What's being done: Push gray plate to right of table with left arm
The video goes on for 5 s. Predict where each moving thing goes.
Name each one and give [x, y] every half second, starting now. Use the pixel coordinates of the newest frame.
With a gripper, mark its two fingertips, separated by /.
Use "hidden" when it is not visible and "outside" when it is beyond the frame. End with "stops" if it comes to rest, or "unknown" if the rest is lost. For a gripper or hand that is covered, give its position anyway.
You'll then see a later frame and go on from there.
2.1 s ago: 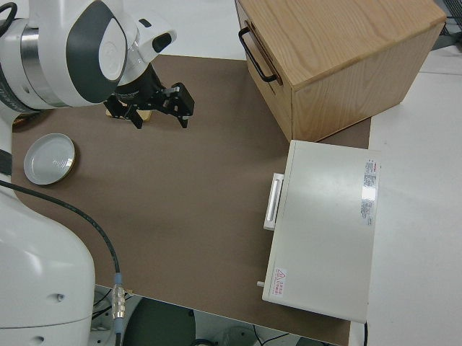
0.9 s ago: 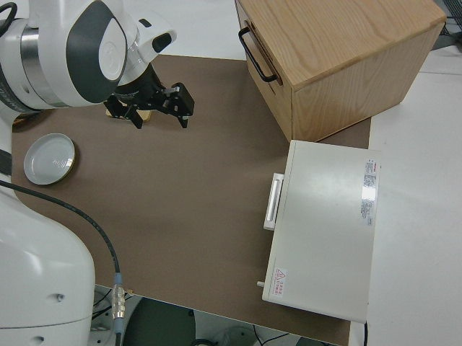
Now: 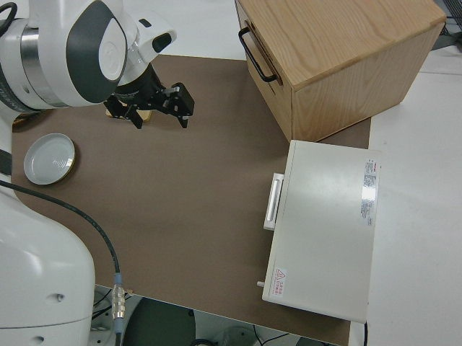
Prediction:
gray plate: [49, 159] [49, 159] [49, 159] [49, 159] [49, 159] [49, 159] [49, 159] [49, 159] [53, 160] [58, 162] [72, 166]
left gripper: outside outside outside outside [32, 161]/[4, 168] [33, 163]/[9, 169] [35, 165]/[16, 171] [36, 168]/[23, 172] [37, 169]/[29, 172] [38, 169]/[35, 172] [50, 174]/[49, 176]

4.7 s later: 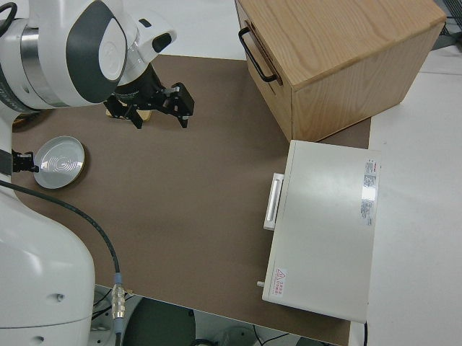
gray plate: [59, 162] [78, 168] [97, 172] [116, 174] [135, 175] [151, 179] [164, 187] [180, 198] [186, 201] stops
left gripper: [38, 169]/[37, 172] [56, 176]/[54, 178] [74, 181]/[73, 183] [94, 183]/[92, 186] [113, 186]/[112, 188] [129, 190]/[127, 193] [141, 198]/[139, 201] [156, 209]/[155, 212] [164, 212]/[158, 216] [161, 205]/[147, 211] [149, 193]/[126, 200]

